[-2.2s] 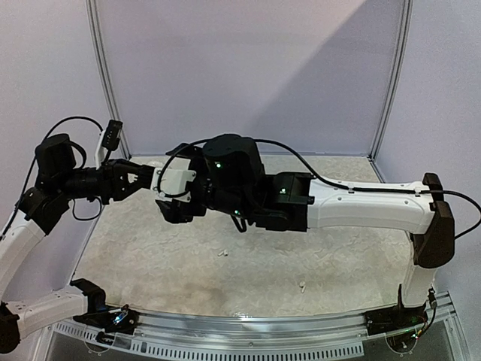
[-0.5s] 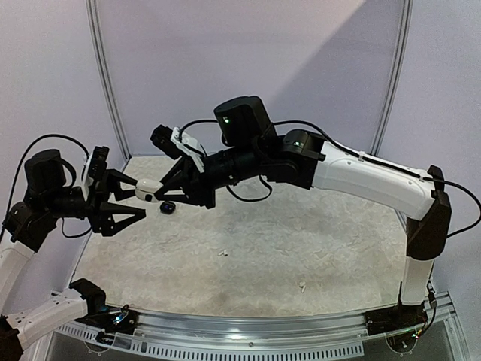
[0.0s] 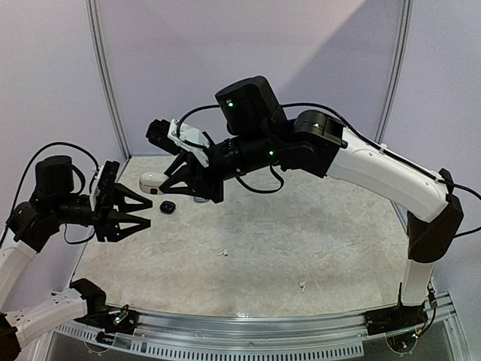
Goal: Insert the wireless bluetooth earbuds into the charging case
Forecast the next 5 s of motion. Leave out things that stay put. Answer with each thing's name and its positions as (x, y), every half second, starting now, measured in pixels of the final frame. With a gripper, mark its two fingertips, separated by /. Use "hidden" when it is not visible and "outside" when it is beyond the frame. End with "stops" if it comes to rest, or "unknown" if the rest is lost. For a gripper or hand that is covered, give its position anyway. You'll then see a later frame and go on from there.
white charging case: (154, 183) (159, 200) (159, 202) (158, 203) (156, 208) (155, 212) (157, 215) (162, 213) stops
robot's left gripper: (152, 205)/(150, 224) (155, 207)/(153, 222) (156, 203)/(154, 217) (157, 206)/(155, 214) (154, 208)/(152, 217) (152, 216)/(152, 226) (152, 218)/(152, 227) (159, 216)/(158, 223) stops
robot's right gripper: (162, 190)/(163, 182) (167, 206)/(168, 197) (166, 206)/(167, 198) (167, 208)/(167, 200) (161, 210)/(165, 187) (158, 208)/(163, 187) (158, 202)/(164, 181) (158, 198)/(167, 175) (250, 196)/(269, 190) (294, 266)/(312, 261) (296, 279)/(309, 277)

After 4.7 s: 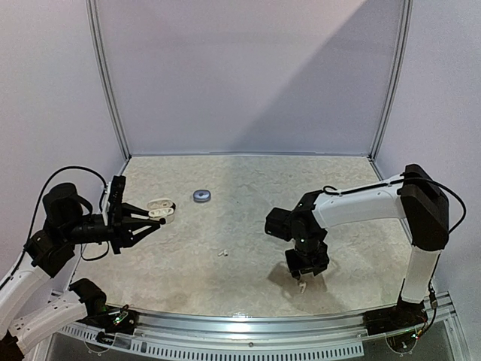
white charging case: (161, 211) (162, 211) (162, 211) (163, 211) (157, 202) (148, 189) (140, 178) (136, 174) stops
white earbud: (302, 287) (302, 287) (301, 287) (304, 289) (267, 248) (218, 196) (172, 151) (141, 142) (137, 157) (141, 163) (143, 163)
robot's left gripper: (159, 218)/(159, 224) (160, 218)/(160, 224) (160, 218)/(161, 224) (161, 218)/(161, 224) (161, 218)/(161, 224) (158, 211)/(159, 218) (138, 183)/(140, 190) stops
robot's right gripper: (298, 277)/(314, 273) (293, 283)/(306, 281) (295, 285)/(304, 284) (300, 288)/(307, 287) (295, 280)/(300, 279) (242, 209)/(247, 207) (166, 150)/(171, 145) (137, 148)/(142, 141) (135, 165)/(139, 157) (141, 168)/(145, 161) (143, 168)/(147, 161)

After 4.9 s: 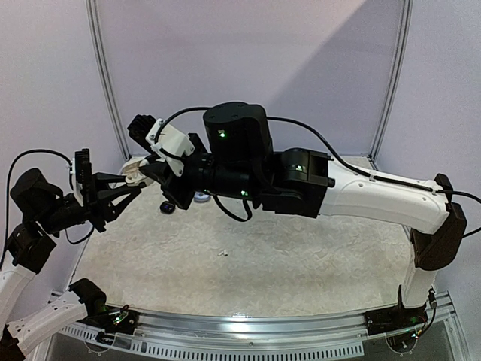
white earbud: (143, 163) (144, 164) (143, 163) (145, 165) (145, 167) (148, 168) (147, 169) (147, 171) stops
robot's right gripper: (143, 168)/(147, 161) (145, 169)/(149, 162) (143, 170)/(148, 161) (143, 170)/(149, 160) (142, 171)/(149, 160) (142, 165)/(152, 150) (214, 144)/(232, 143) (218, 234)/(235, 230) (213, 249)/(228, 242) (220, 255)/(233, 247) (226, 259)/(239, 249)

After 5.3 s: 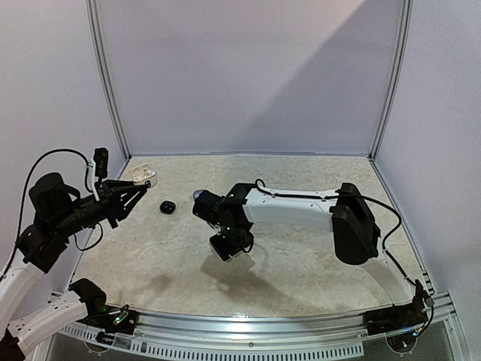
white charging case: (144, 176) (144, 178) (145, 179) (145, 179) (138, 164) (127, 150) (123, 146) (124, 146) (124, 145) (125, 146) (127, 148)
white earbud: (150, 173) (150, 175) (151, 176) (151, 176) (145, 162) hidden hidden hidden hidden hidden hidden
white earbud: hidden hidden (223, 253) (223, 250) (183, 160) hidden hidden hidden hidden hidden hidden
robot's left gripper: (142, 185)/(146, 188) (143, 186)/(146, 189) (144, 187)/(147, 190) (144, 187)/(147, 191) (138, 173)/(142, 178) (126, 154)/(130, 160) (125, 153)/(130, 158) (125, 153)/(130, 159) (125, 153)/(130, 159) (125, 154)/(130, 159) (128, 157)/(132, 162)
robot's right gripper: (224, 257)/(237, 248) (222, 250)/(232, 246) (225, 252)/(232, 249) (225, 250)/(229, 248) (182, 156)/(187, 155) (120, 114)/(126, 110) (110, 141)/(115, 136) (112, 142)/(117, 138) (113, 143)/(118, 139) (114, 145)/(120, 139) (116, 147)/(123, 141)

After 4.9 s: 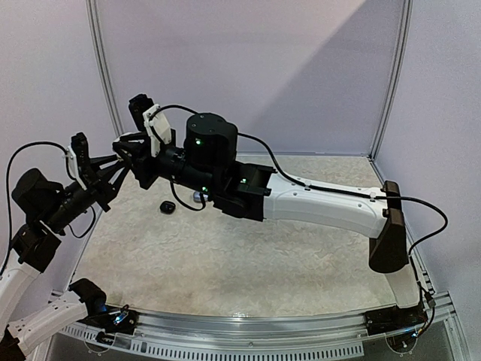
white charging case: (126, 147) (129, 150) (131, 152) (133, 156) (135, 160) (136, 163) (140, 170) (151, 187) (154, 197) (160, 198) (181, 206)
robot's left gripper: (127, 156)/(131, 161) (130, 159)/(134, 164) (132, 160)/(136, 165) (134, 164)/(138, 168) (137, 168)/(141, 171) (138, 169)/(142, 173) (141, 175)/(145, 180) (148, 193)/(151, 201) (150, 199)/(152, 207) (154, 198)/(157, 205) (176, 209)/(180, 209)
robot's right gripper: (115, 146)/(122, 141) (116, 150)/(124, 143) (117, 151)/(126, 143) (119, 155)/(129, 146) (121, 160)/(133, 149) (121, 159)/(136, 146) (119, 172)/(135, 153) (133, 144)/(153, 128) (149, 185)/(167, 170) (181, 178)/(203, 166) (271, 202)/(302, 202)

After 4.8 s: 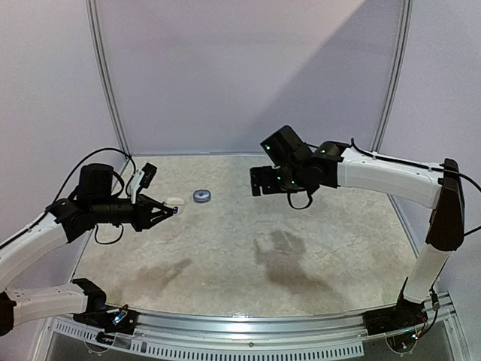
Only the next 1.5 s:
white charging case: (174, 206) (197, 207) (192, 229) (192, 230)
robot's left gripper: (169, 209)/(172, 212) (192, 210)/(195, 209) (185, 233)/(199, 226) (165, 208)/(184, 206)
robot's right gripper: (251, 185)/(282, 182) (285, 204)/(315, 209) (288, 203)/(319, 210) (325, 196)/(352, 207)

